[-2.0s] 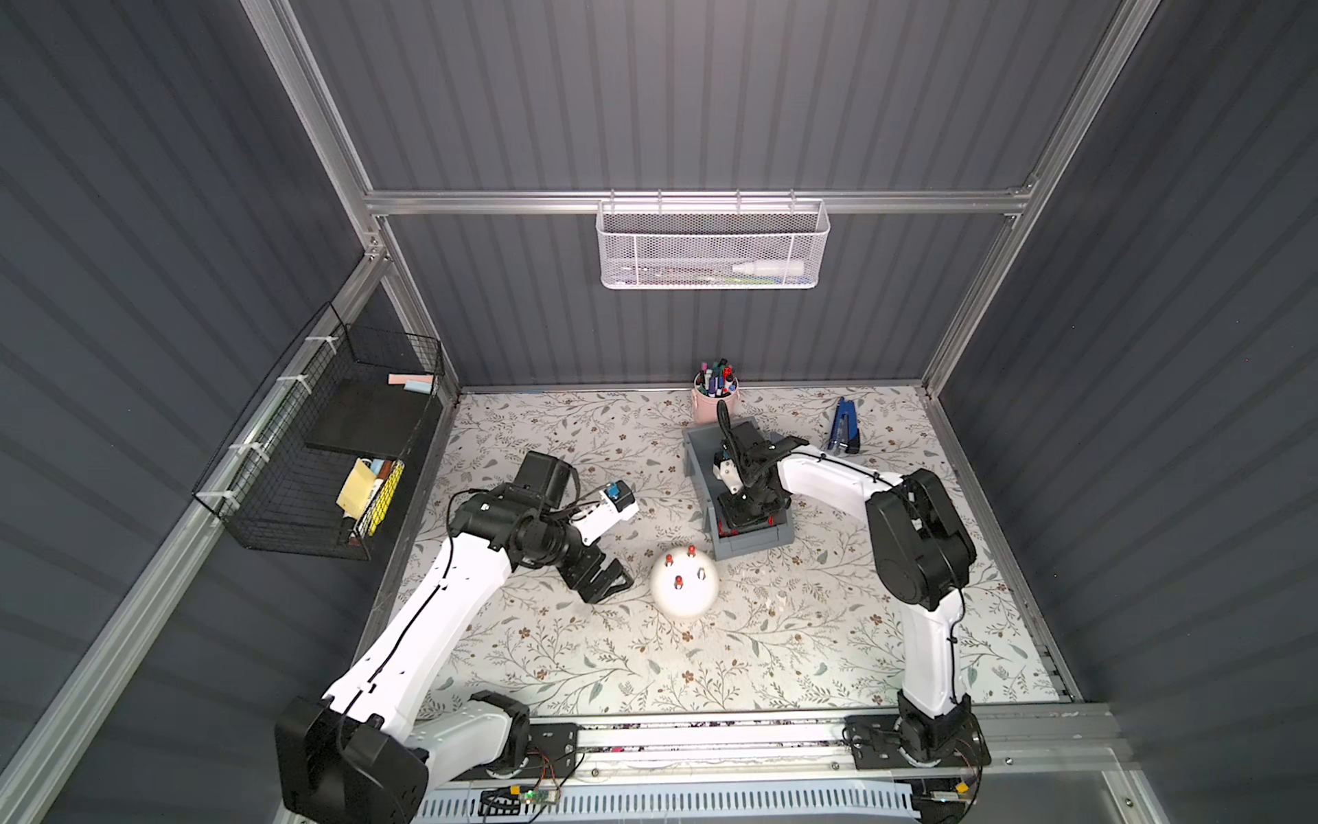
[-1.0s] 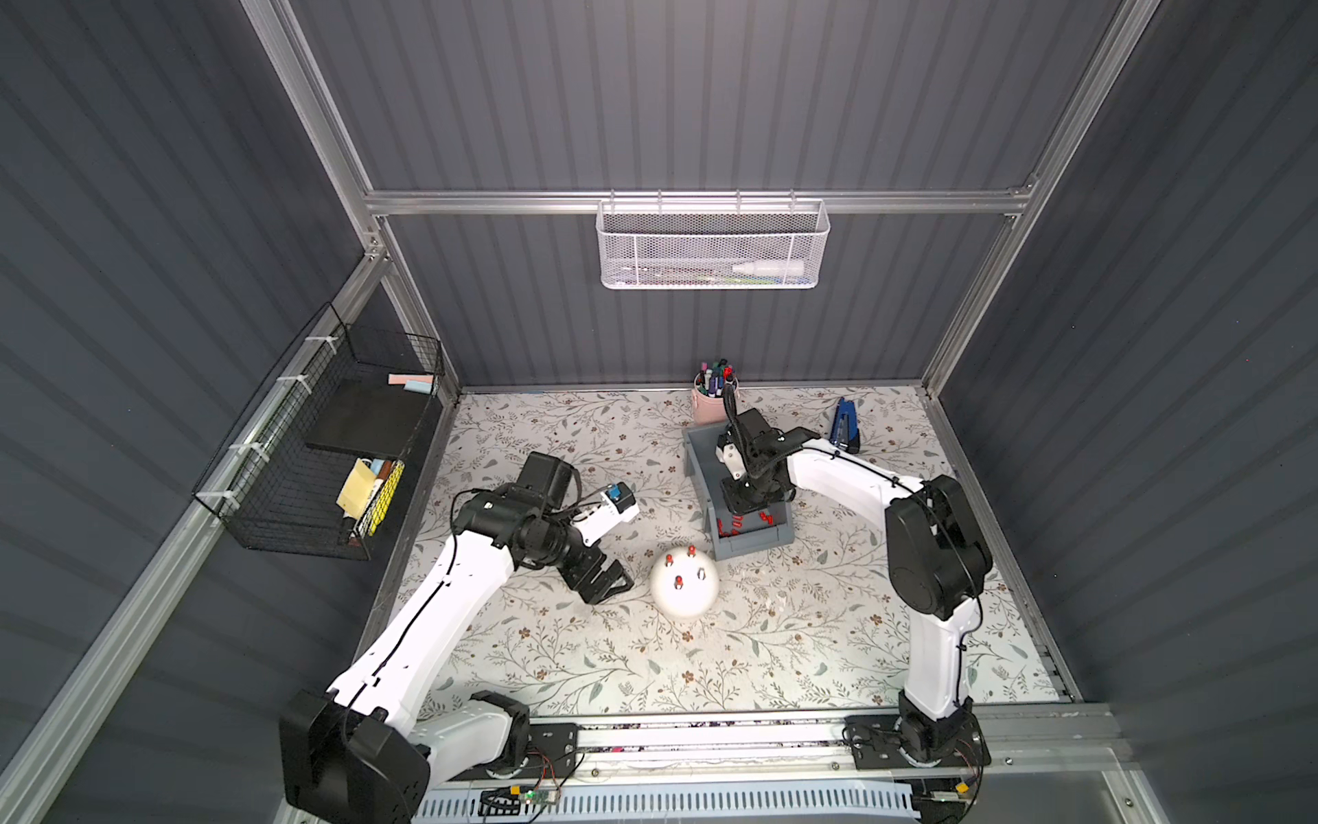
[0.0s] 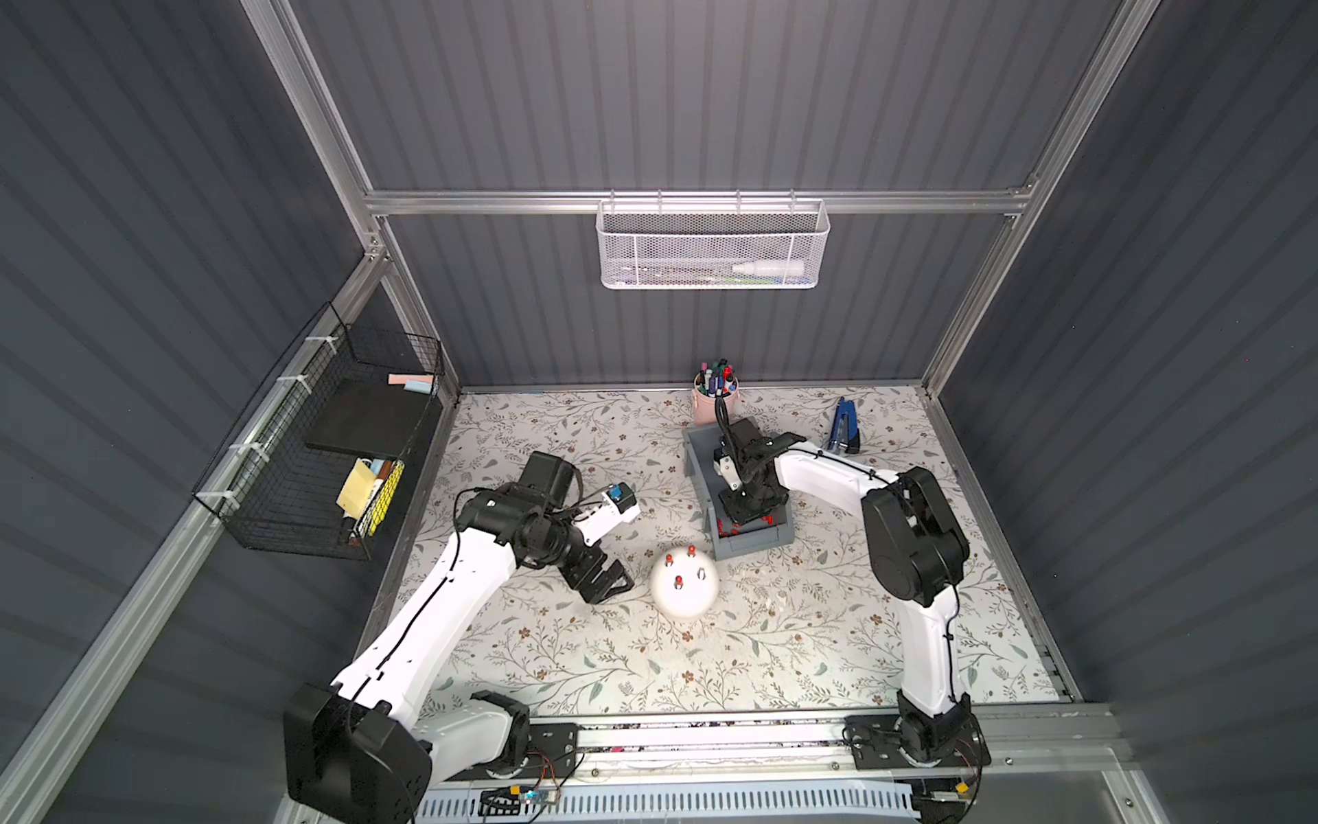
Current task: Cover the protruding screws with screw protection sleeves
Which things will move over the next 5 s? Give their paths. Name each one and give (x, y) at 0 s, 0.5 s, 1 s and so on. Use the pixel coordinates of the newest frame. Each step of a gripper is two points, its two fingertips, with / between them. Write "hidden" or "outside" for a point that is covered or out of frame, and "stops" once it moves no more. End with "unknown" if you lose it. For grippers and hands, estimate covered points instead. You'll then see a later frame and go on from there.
red screw sleeve: hidden hidden hidden (715, 525) (694, 565) (680, 571) (672, 577) (666, 584) stops
robot's left gripper: (599, 545)/(630, 585) (600, 544)/(630, 585) (602, 541)/(634, 580) (626, 540)/(651, 577) (658, 555)/(657, 579) (655, 568)/(659, 591) (655, 582)/(659, 603) stops
robot's right gripper: (732, 520)/(741, 516) (736, 520)/(736, 520) (737, 504)/(737, 504) (714, 527)/(714, 527) (698, 571)/(698, 571) (684, 576)/(684, 576) (676, 581)/(676, 581) (667, 593)/(667, 593) stops

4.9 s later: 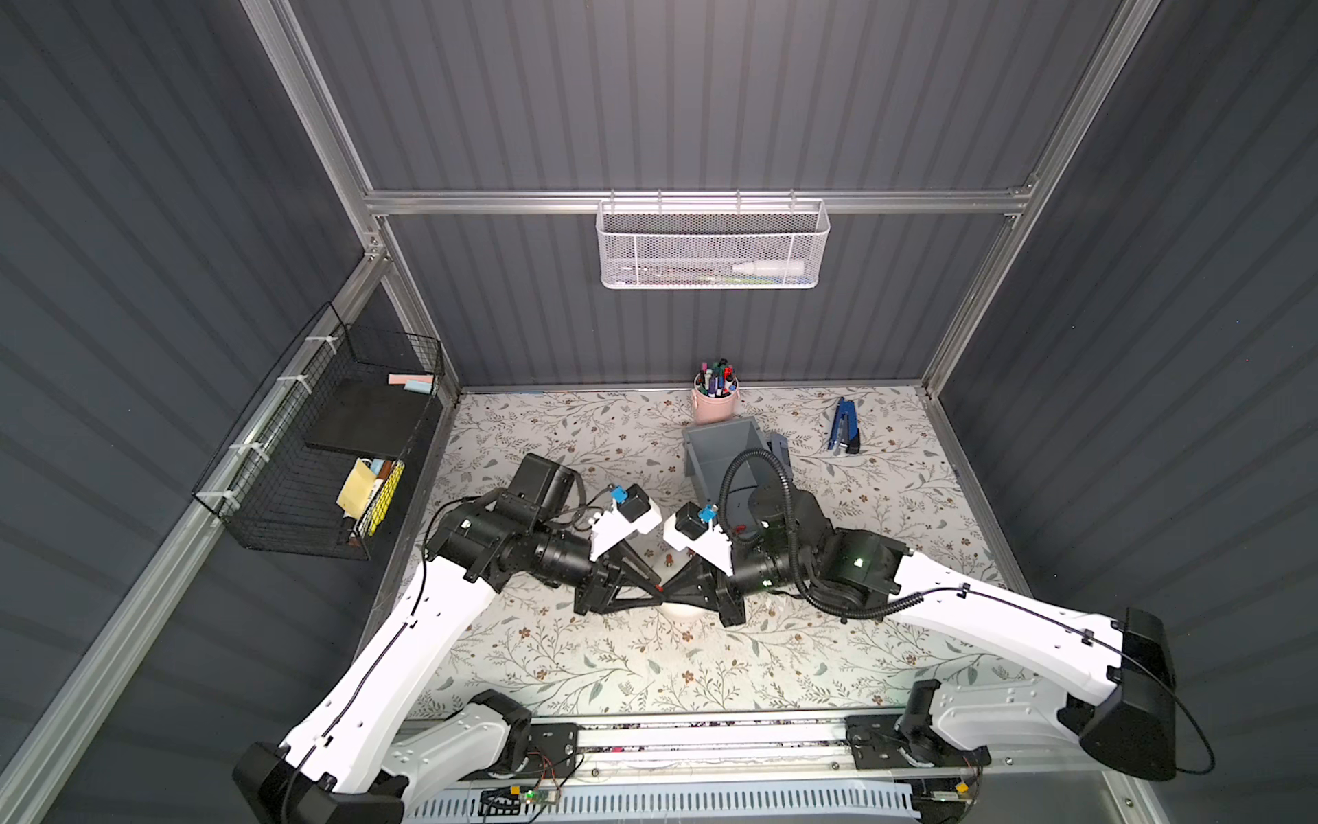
red screw sleeve: (661, 589) (663, 577) (665, 564) (657, 530) (657, 523) (659, 529) (657, 531) (666, 537) (694, 544) hidden hidden
robot's left gripper: (659, 583)/(662, 600) (660, 588)/(660, 591) (658, 565)/(659, 568) (650, 526)/(652, 528) (651, 521)/(653, 524) (653, 525)/(654, 527) (654, 527)/(655, 529) (613, 505)/(648, 561) (533, 498)/(591, 526) (520, 508)/(577, 538) (512, 507)/(570, 539)
robot's right gripper: (661, 595)/(661, 595) (662, 597)/(662, 595) (676, 561)/(680, 533) (662, 544)/(665, 523) (660, 539)/(663, 521) (659, 536)/(660, 527) (659, 533)/(659, 533) (672, 534)/(672, 534) (706, 544)/(706, 544) (735, 552)/(735, 552) (720, 561)/(720, 561)

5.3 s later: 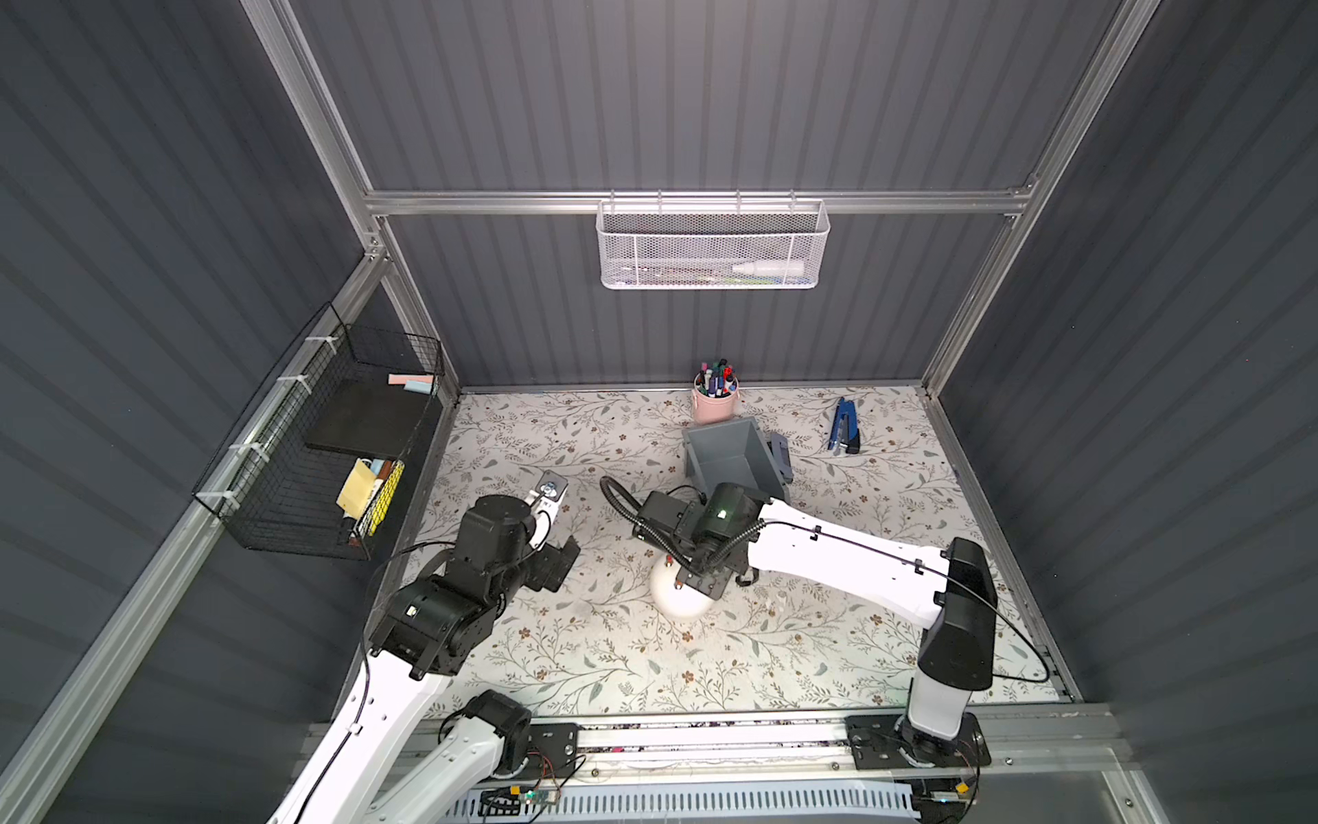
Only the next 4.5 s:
robot's left gripper: (509, 507)/(567, 538) (507, 507)/(565, 538) (507, 507)/(565, 538) (507, 507)/(565, 538) (507, 507)/(565, 538) (509, 506)/(564, 535) (473, 585)/(522, 604) (506, 548)/(557, 549) (504, 547)/(555, 544) unknown
robot's right gripper: (712, 561)/(712, 561) (709, 561)/(709, 561) (708, 566)/(708, 566) (706, 569)/(707, 566) (700, 580)/(706, 567) (725, 504)/(753, 483) (890, 514)/(923, 524) (857, 501)/(894, 507) (856, 493)/(903, 501) unknown

